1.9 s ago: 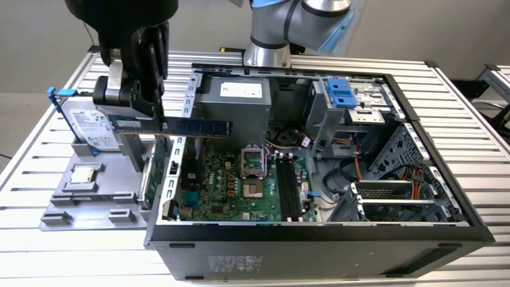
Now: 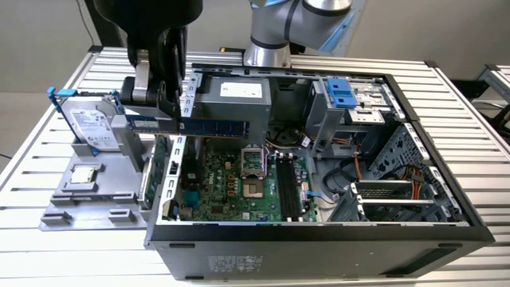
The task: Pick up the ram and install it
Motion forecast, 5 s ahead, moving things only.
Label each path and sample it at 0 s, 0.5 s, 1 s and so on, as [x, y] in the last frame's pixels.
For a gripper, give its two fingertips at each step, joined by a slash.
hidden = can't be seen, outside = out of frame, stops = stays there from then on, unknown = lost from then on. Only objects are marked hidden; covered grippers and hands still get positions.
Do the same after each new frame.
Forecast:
blue RAM stick: [188, 128] [191, 128] [195, 128] [198, 128] [200, 128] [201, 128] [202, 128] [207, 129] [214, 130] [221, 131] [231, 131]
gripper: [173, 125]/[173, 125] [176, 125]/[176, 125] [179, 126]/[179, 126] [182, 126]/[182, 126] [184, 126]/[184, 126] [185, 126]/[185, 126] [186, 126]/[186, 126] [187, 126]/[187, 126] [194, 127]/[194, 127] [204, 130]/[204, 130] [216, 130]/[216, 130]

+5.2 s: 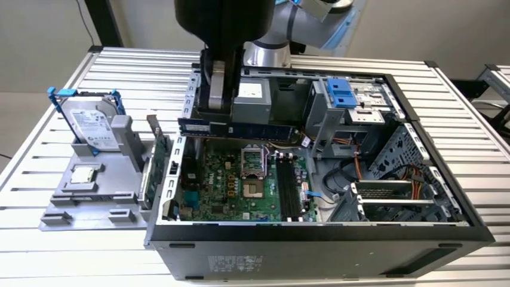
blue RAM stick: [236, 131] [244, 128] [251, 126] [258, 123] [269, 122] [279, 122] [288, 121] [296, 120] [299, 118] [302, 116] [305, 114]
gripper: [221, 129]/[221, 129] [229, 128]/[229, 128] [236, 125]/[236, 125] [243, 123]/[243, 123] [253, 122]/[253, 122] [263, 121]/[263, 121] [273, 121]/[273, 121] [282, 120]/[282, 120] [287, 117]/[287, 117] [293, 114]/[293, 114] [295, 112]/[295, 112]

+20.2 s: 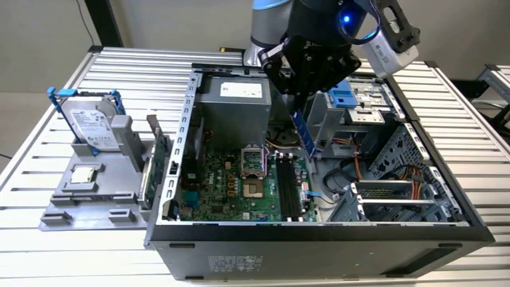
blue RAM stick: [298, 122] [297, 122] [297, 122] [296, 123] [297, 125] [298, 129] [299, 132] [301, 135] [301, 137] stops
gripper: [294, 110]/[294, 110] [294, 110]/[294, 110] [295, 111]/[295, 111] [295, 111]/[295, 111] [296, 114]/[296, 114] [299, 119]/[299, 119] [300, 122]/[300, 122] [300, 124]/[300, 124] [300, 125]/[300, 125] stops

